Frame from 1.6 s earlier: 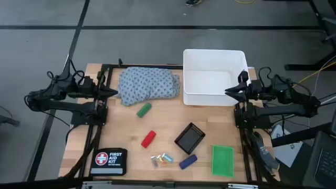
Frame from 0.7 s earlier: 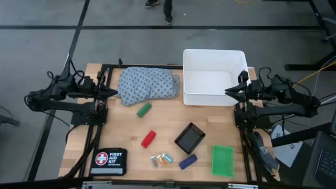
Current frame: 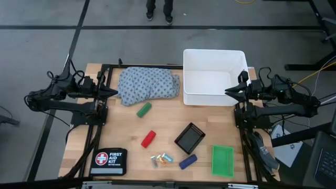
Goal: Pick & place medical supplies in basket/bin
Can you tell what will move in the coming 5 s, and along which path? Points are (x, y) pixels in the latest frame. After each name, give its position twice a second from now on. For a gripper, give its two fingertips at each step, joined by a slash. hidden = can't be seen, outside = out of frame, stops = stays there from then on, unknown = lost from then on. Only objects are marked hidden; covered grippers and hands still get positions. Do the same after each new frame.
green bandage roll: (144, 110) (144, 110) (144, 110) (144, 110) (144, 110) (144, 110) (144, 110) (144, 110) (144, 110) (145, 109) (151, 113)
robot's left gripper: (121, 92)/(121, 92) (121, 92)/(121, 92) (121, 92)/(121, 92) (120, 83)/(120, 83) (120, 78)/(120, 78) (125, 84)/(126, 85) (140, 92)/(141, 97) (145, 98)/(148, 104) (143, 103)/(147, 108) (144, 108)/(149, 113) (146, 108)/(149, 113)
robot's right gripper: (225, 92)/(225, 91) (225, 92)/(225, 91) (225, 92)/(225, 90) (223, 92)/(223, 90) (222, 91)/(222, 90) (213, 93)/(213, 92) (201, 86)/(202, 82) (200, 94)/(201, 89) (200, 99)/(201, 92) (200, 101)/(200, 93) (200, 103)/(200, 95)

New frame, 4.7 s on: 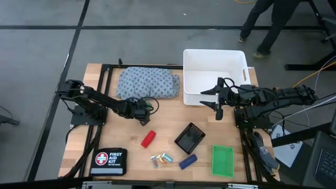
green bandage roll: (145, 109) (155, 115) (165, 121) (175, 127) (185, 133) (188, 140) (192, 139) (193, 139) (192, 137) (193, 132) (192, 127)
robot's left gripper: (144, 107)/(148, 112) (152, 108)/(154, 111) (171, 117)/(171, 119) (177, 127)/(176, 129) (189, 133)/(188, 135) (187, 142)/(186, 144) (193, 138)/(192, 141) (192, 137)/(191, 140) (190, 141)/(189, 143) (193, 137)/(192, 139) (191, 125)/(192, 127)

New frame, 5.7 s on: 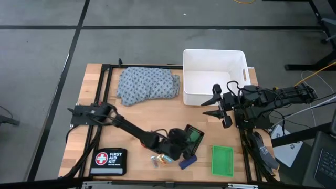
red bandage roll: (149, 139) (149, 139) (149, 139) (149, 139) (149, 139) (149, 139) (149, 139) (148, 138) (147, 138) (152, 136) (165, 135)
robot's left gripper: (193, 141)/(194, 143) (194, 138)/(195, 140) (189, 141)/(191, 143) (188, 139)/(194, 143) (191, 138)/(196, 145) (176, 145)/(182, 152) (150, 141)/(157, 145) (147, 140)/(154, 144) (145, 142)/(152, 146) (145, 142)/(152, 145) (162, 139)/(165, 141)
robot's right gripper: (203, 113)/(201, 106) (203, 115)/(201, 108) (203, 115)/(201, 108) (203, 115)/(201, 108) (207, 117)/(204, 110) (236, 112)/(232, 106) (225, 118)/(223, 112) stops

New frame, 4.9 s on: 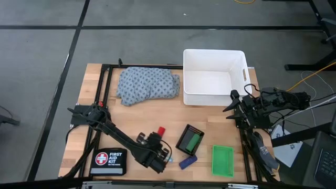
red bandage roll: (159, 135) (188, 134) (192, 131) (190, 134) (188, 137) (186, 138) stops
dark blue bandage roll: (188, 162) (188, 162) (188, 162) hidden hidden hidden (188, 162) (188, 162) (190, 164) (196, 163) (201, 161)
small light blue tube: (167, 157) (167, 157) (167, 157) hidden hidden hidden hidden hidden (175, 149) stops
robot's left gripper: (158, 140)/(161, 142) (186, 138)/(189, 141) (189, 137)/(191, 139) (186, 141)/(190, 146) (190, 142)/(195, 148) (190, 160)/(193, 168) (184, 163)/(188, 170) (182, 162)/(186, 169) (183, 165)/(186, 171) (187, 172)/(188, 174) (194, 164)/(195, 167)

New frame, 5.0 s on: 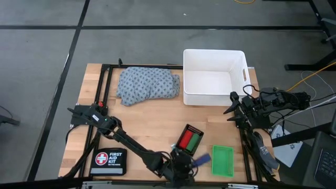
dark blue bandage roll: (201, 161) (193, 145) (192, 142) stops
robot's left gripper: (194, 164)/(195, 167) (187, 147)/(188, 148) (186, 145)/(190, 148) (185, 143)/(191, 150) (183, 148)/(186, 156) (163, 156)/(166, 163) (158, 161)/(158, 168) (153, 157)/(152, 164) (156, 157)/(153, 163) (157, 159)/(154, 165) (156, 160)/(154, 165)
robot's right gripper: (227, 120)/(223, 114) (227, 120)/(223, 114) (227, 120)/(223, 114) (227, 121)/(224, 116) (217, 128)/(213, 123) (194, 132)/(191, 126) (192, 141)/(188, 135) (193, 145)/(189, 139) (195, 147)/(190, 141) stops

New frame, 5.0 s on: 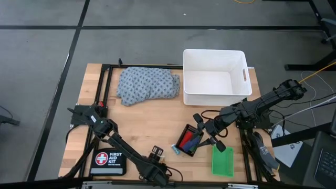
small gray tube: hidden hidden hidden hidden (203, 150) (208, 149) (213, 149) (215, 152) (216, 154) (218, 155) (220, 156)
robot's left gripper: (156, 160)/(154, 165) (157, 159)/(155, 162) (168, 158)/(167, 161) (193, 151)/(192, 154) (205, 147)/(204, 150) (213, 149)/(212, 152) (218, 149)/(217, 152) (219, 149)/(218, 152) (220, 153)/(218, 156) (224, 150)/(221, 158) (218, 152)/(215, 160)
robot's right gripper: (195, 147)/(190, 141) (200, 145)/(195, 139) (227, 129)/(221, 123) (237, 126)/(232, 120) (234, 125)/(230, 120) (230, 119)/(227, 114) (232, 118)/(228, 113) stops

